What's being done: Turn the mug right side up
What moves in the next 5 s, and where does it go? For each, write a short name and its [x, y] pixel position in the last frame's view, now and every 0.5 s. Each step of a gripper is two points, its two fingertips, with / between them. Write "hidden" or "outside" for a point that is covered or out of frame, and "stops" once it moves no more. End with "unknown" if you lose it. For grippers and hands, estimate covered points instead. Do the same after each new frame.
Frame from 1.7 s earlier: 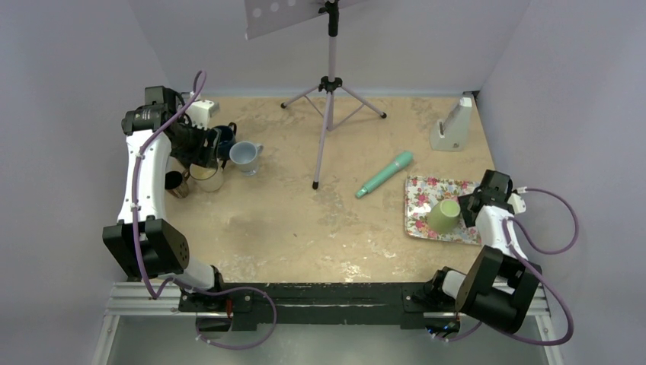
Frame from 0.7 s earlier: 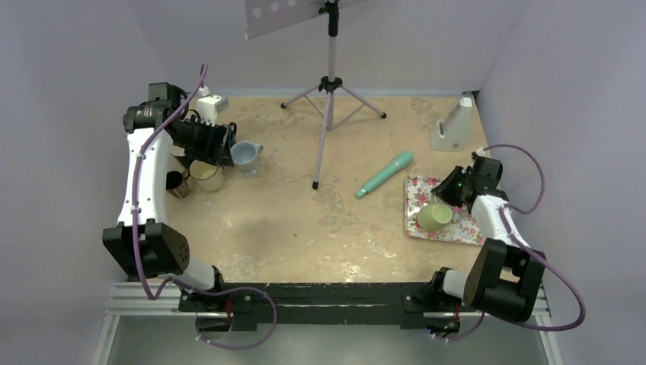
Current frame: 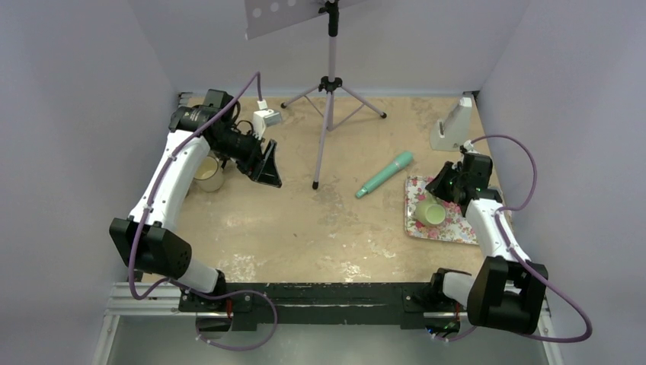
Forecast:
green mug: [430, 213] [429, 214] [425, 209] [424, 206] [422, 202] [417, 198] [412, 190] [411, 181] [399, 177] [368, 188] [302, 192]
teal toy microphone: [385, 174] [385, 174] [385, 174] [385, 174] [385, 174] [385, 174] [385, 174] [385, 174] [384, 174] [382, 170] [376, 160]
robot's left gripper: [271, 174]/[282, 183] [273, 171]/[283, 180] [311, 185]/[317, 193] [370, 192]/[376, 196] [384, 184]/[391, 188] [395, 176]/[398, 181] [401, 171]/[401, 175] [402, 175]/[401, 177] [396, 171]/[396, 171] [379, 188]/[379, 189] [304, 192]/[305, 193]
robot's right gripper: [427, 187]/[430, 189] [427, 192]/[431, 193] [418, 183]/[421, 184] [412, 181]/[414, 182] [416, 178]/[418, 179] [406, 174]/[408, 174] [404, 166]/[406, 166] [406, 157]/[407, 157] [406, 154]/[408, 154] [433, 144]/[458, 154] [457, 148]/[481, 166]

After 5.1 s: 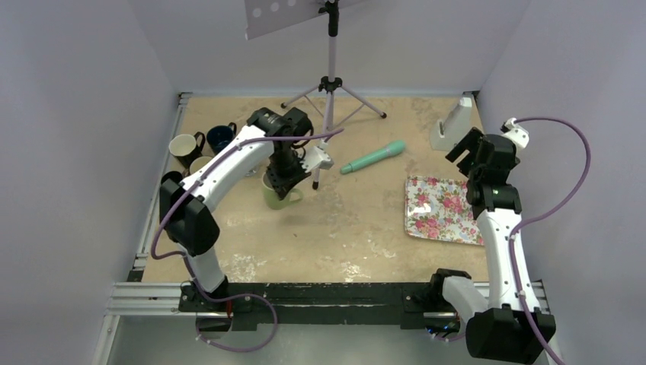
green mug: [279, 193] [263, 186] [257, 186] stops
small grey-blue mug: hidden hidden [487, 200] [487, 200] [485, 202] [482, 201] [448, 189] [413, 178] [394, 163] [388, 154] [363, 158]
teal toy microphone: [373, 157] [370, 152] [371, 153] [372, 155] [376, 161] [380, 170] [384, 175] stops
robot's left gripper: [282, 196]/[282, 197] [267, 191]/[268, 192] [258, 177]/[270, 196] [251, 174]/[267, 196] [250, 175]/[266, 197] [250, 166]/[268, 189] [283, 172]/[298, 188] [344, 172]/[355, 174] [374, 162]/[382, 160] [383, 155]/[383, 155] [374, 150]/[375, 151]
robot's right gripper: [457, 149]/[482, 167] [471, 156]/[496, 177] [489, 180]/[510, 205] [496, 171]/[517, 193] [482, 187]/[503, 205] [479, 190]/[496, 202] [450, 174]/[466, 185] [408, 160]/[421, 170] [391, 151]/[398, 162] [381, 142]/[385, 153] [380, 134]/[391, 149]

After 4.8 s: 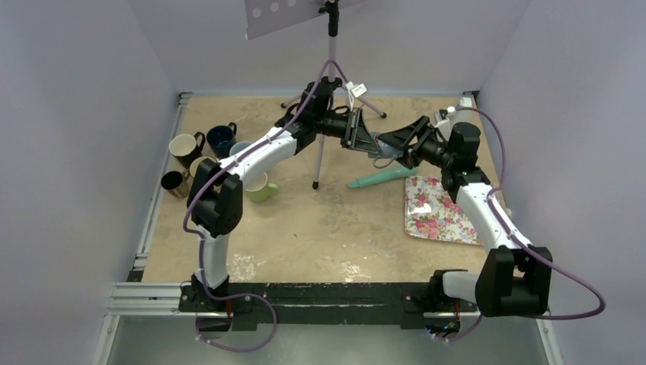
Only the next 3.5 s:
small grey-blue mug: [385, 150] [329, 169] [230, 196] [216, 210] [220, 211] hidden hidden hidden
robot's left gripper: [380, 152]/[381, 152] [337, 166]/[338, 168] [227, 195]/[229, 198] [221, 220]/[224, 222] [227, 207]/[239, 218] [209, 179]/[234, 195] [197, 192]/[229, 198] unknown
robot's right gripper: [380, 138]/[385, 150] [393, 136]/[410, 150] [401, 142]/[422, 153] [403, 142]/[425, 151] [405, 147]/[428, 155] [422, 148]/[448, 154] [431, 164]/[462, 169] unknown

